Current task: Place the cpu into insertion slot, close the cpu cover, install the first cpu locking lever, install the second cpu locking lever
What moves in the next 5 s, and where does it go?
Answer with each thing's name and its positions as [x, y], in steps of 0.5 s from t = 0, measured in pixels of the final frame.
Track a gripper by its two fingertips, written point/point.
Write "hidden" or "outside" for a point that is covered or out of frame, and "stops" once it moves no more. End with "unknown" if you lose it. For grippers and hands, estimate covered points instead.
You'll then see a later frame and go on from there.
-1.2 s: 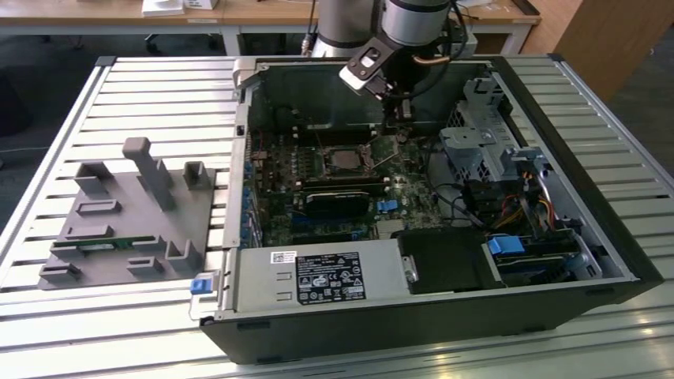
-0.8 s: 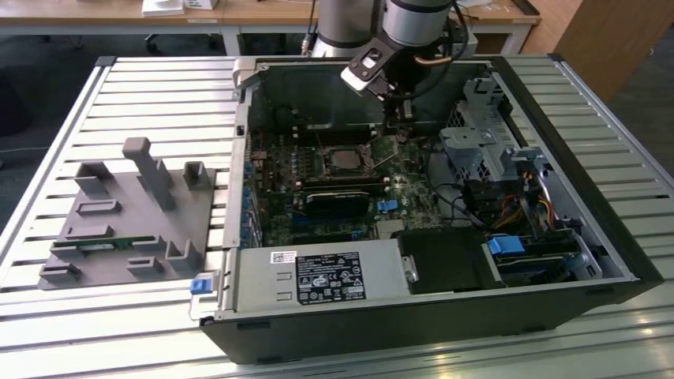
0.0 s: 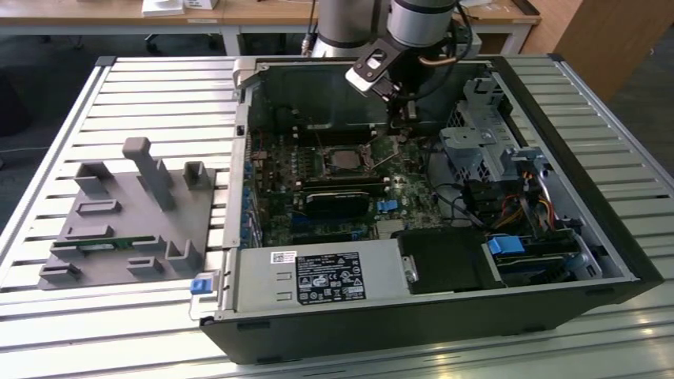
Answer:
gripper: [391, 141]/[391, 140] [394, 141]/[394, 140] [396, 141]/[396, 140] [399, 141]/[399, 140] [402, 141]/[402, 141] [404, 142]/[403, 141] [405, 142]/[405, 141] [405, 144]/[405, 143] [405, 145]/[404, 145] [401, 146]/[401, 145] [399, 146]/[399, 145]

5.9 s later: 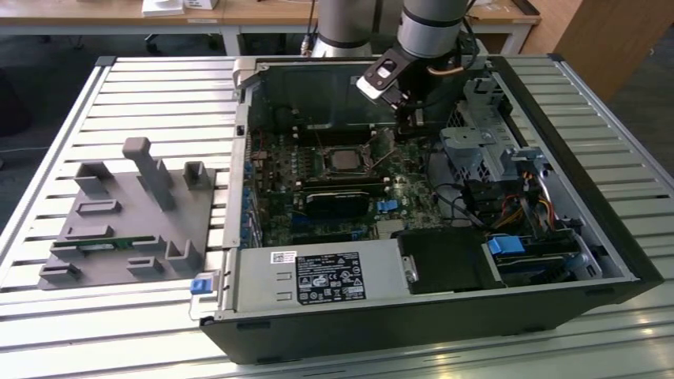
metal CPU locking lever: [385, 157] [384, 156] [383, 154] [381, 154] [379, 153] [378, 152] [376, 152] stops
gripper: [398, 146]/[398, 145] [397, 146]/[397, 145] [395, 146]/[395, 146] [392, 146]/[392, 146] [390, 147]/[389, 146] [387, 147]/[387, 146] [384, 147]/[384, 146] [381, 147]/[381, 146] [379, 147]/[379, 147] stops

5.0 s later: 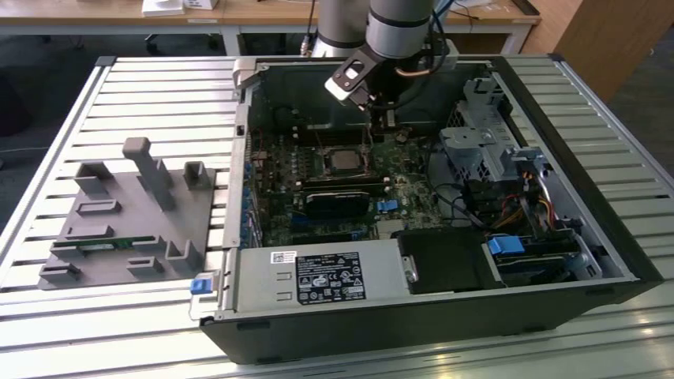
gripper: [375, 148]/[375, 147] [374, 148]/[374, 147] [373, 148]/[372, 147] [371, 149]/[371, 149] [370, 151]/[370, 151] [370, 152]/[369, 151] [368, 152]/[368, 151] [367, 152]/[367, 151] [366, 152]/[365, 151] stops

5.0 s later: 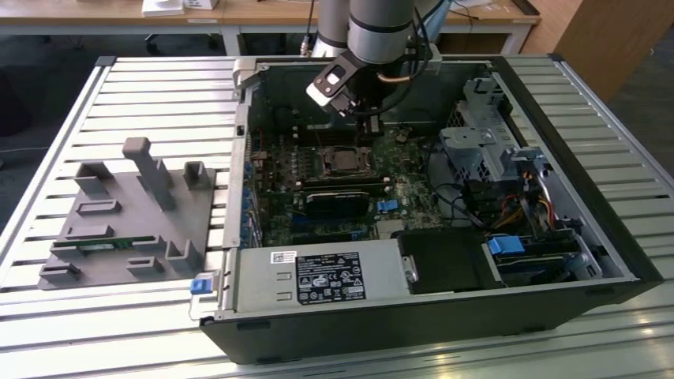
metal CPU locking lever: [362, 151] [362, 151] [361, 152] [361, 152] [360, 152] [359, 153] [357, 154] [355, 156] [353, 158] [350, 160] [349, 163]
gripper: [362, 152]/[361, 152] [361, 153]/[360, 152] [360, 153]/[360, 152] [359, 153]/[359, 152] [358, 153]/[358, 152] [357, 155]/[357, 154] [352, 156]/[352, 156] [346, 158]/[346, 157] [345, 161]/[345, 160] [342, 162]/[342, 161] [338, 163]/[338, 162]

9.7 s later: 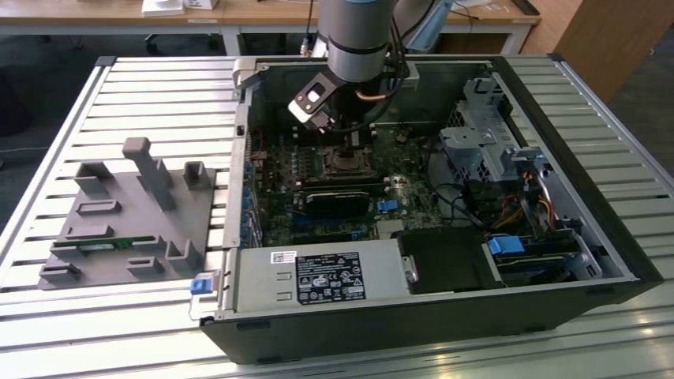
gripper: [346, 163]/[345, 162] [346, 163]/[346, 162] [346, 163]/[346, 162] [346, 162]/[346, 161] [346, 161]/[346, 160] [347, 160]/[346, 159] [347, 158]/[347, 157] [347, 153]/[347, 152] [348, 146]/[348, 145] stops

